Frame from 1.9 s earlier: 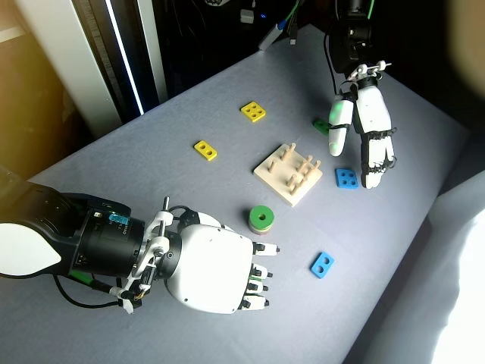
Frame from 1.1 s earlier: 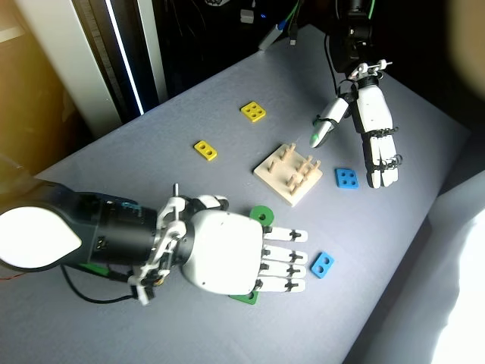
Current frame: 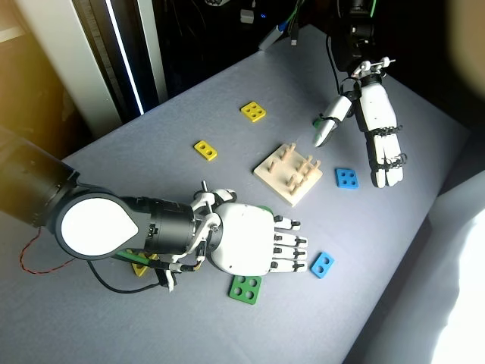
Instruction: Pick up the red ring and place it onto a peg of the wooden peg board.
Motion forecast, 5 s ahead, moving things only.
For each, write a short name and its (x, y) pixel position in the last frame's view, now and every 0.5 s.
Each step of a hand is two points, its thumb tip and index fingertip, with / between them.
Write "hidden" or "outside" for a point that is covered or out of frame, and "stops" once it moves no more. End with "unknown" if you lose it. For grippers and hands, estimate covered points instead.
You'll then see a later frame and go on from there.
left robot hand: (236, 202)/(299, 226) (239, 208)/(297, 232) (244, 211)/(295, 231) (248, 215)/(291, 231) (252, 214)/(289, 225) (253, 214)/(287, 223) (254, 215)/(285, 224) (254, 216)/(283, 224) (253, 216)/(283, 224) (271, 164)/(302, 162) (264, 171)/(297, 174)
right robot hand: (317, 145)/(380, 186) (318, 145)/(382, 186) (318, 145)/(382, 186) (319, 146)/(383, 186) (319, 146)/(383, 187) (318, 146)/(383, 187) (318, 146)/(383, 187) (318, 146)/(383, 187) (319, 146)/(384, 187) (329, 147)/(390, 184) (327, 147)/(388, 186)

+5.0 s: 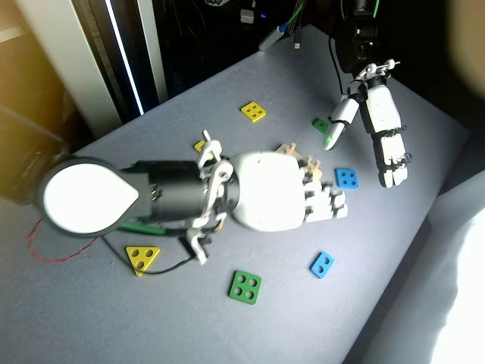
left robot hand: (264, 171)/(297, 174) (268, 152)/(298, 148) (269, 145)/(298, 139) (271, 137)/(298, 130) (272, 135)/(299, 127) (276, 136)/(303, 129) (277, 138)/(303, 131) (275, 140)/(302, 133) (273, 147)/(299, 140) (271, 149)/(302, 143) (268, 146)/(313, 140)
right robot hand: (327, 147)/(388, 186) (327, 146)/(390, 184) (328, 147)/(392, 184) (329, 147)/(394, 184) (330, 146)/(395, 185) (330, 146)/(396, 184) (330, 147)/(397, 184) (335, 145)/(403, 183) (337, 143)/(405, 181) stops

